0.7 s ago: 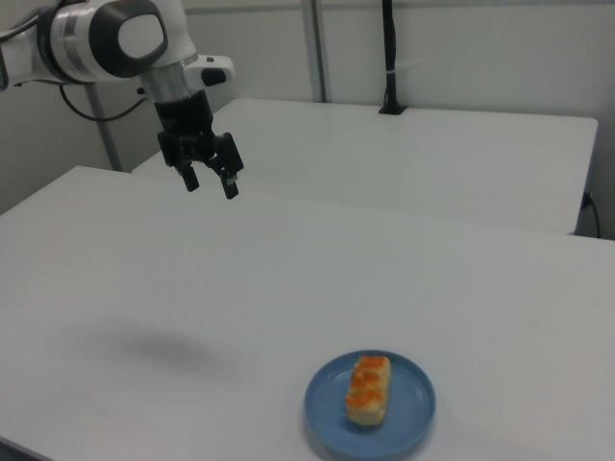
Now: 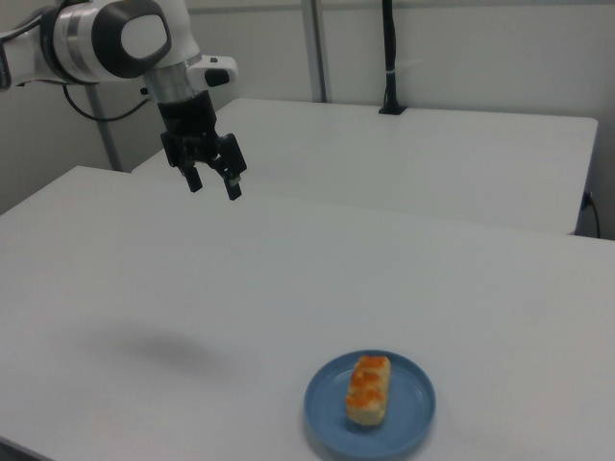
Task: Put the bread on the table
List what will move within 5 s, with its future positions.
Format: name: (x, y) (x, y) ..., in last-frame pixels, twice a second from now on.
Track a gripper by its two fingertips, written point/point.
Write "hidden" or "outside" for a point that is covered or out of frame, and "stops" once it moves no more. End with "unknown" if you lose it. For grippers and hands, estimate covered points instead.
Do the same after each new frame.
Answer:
toasted bread loaf: (368, 390) (368, 390) (368, 390) (368, 390) (368, 390) (362, 373) (355, 354) (345, 336) (298, 318) (251, 300) (235, 294)
gripper: (234, 198)/(198, 191) (244, 200)/(206, 194) (310, 235)/(263, 228) (367, 313)/(320, 299) (396, 376)/(345, 361) (389, 395)/(340, 383) (375, 394)/(358, 390) (353, 336)/(336, 334) (271, 291)/(257, 289) (245, 294)/(228, 291) (251, 270)/(218, 264)

